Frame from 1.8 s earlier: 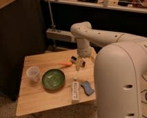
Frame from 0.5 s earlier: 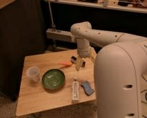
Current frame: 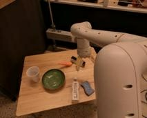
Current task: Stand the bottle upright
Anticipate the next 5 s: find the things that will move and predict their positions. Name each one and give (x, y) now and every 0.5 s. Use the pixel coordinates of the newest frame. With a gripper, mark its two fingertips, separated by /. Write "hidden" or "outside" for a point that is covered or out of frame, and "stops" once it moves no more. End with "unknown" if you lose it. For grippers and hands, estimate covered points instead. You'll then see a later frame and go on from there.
robot's right gripper: (93, 65)/(79, 72) (93, 65)/(79, 72) (93, 65)/(79, 72) (91, 65)/(77, 72) (89, 66)/(75, 73) (86, 69)/(71, 75) (86, 70)/(71, 75) (86, 72)/(71, 77) (82, 77)/(67, 82) (80, 79)/(66, 84) (78, 77)/(64, 81)

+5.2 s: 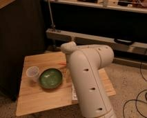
clear plastic bottle with white label: (75, 90) (75, 90) (75, 90) (75, 90) (75, 90) (76, 91) (77, 91) (76, 89) (72, 87) (71, 81) (69, 76)
robot's right gripper: (80, 75)/(66, 79) (83, 76)/(70, 78) (82, 78)/(68, 81) (81, 80)/(67, 83) (79, 81)/(68, 83) (75, 83)/(72, 84) (73, 81)/(72, 81) (71, 77)/(70, 77) (69, 74)/(68, 74) (68, 70)/(67, 71) (66, 65)/(65, 66)

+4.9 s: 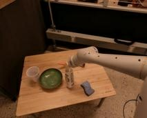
clear plastic bottle with white label: (69, 76) (70, 74) (69, 72) (69, 72) (69, 72) (70, 72) (70, 72) stops
robot's right gripper: (66, 66)/(65, 66) (67, 63)/(66, 64) (66, 63)/(66, 63) (66, 62)/(65, 62) (66, 61)/(66, 61) (67, 62)/(67, 62) (67, 63)/(66, 63) (68, 63)/(65, 65) (69, 63)/(65, 66) stops

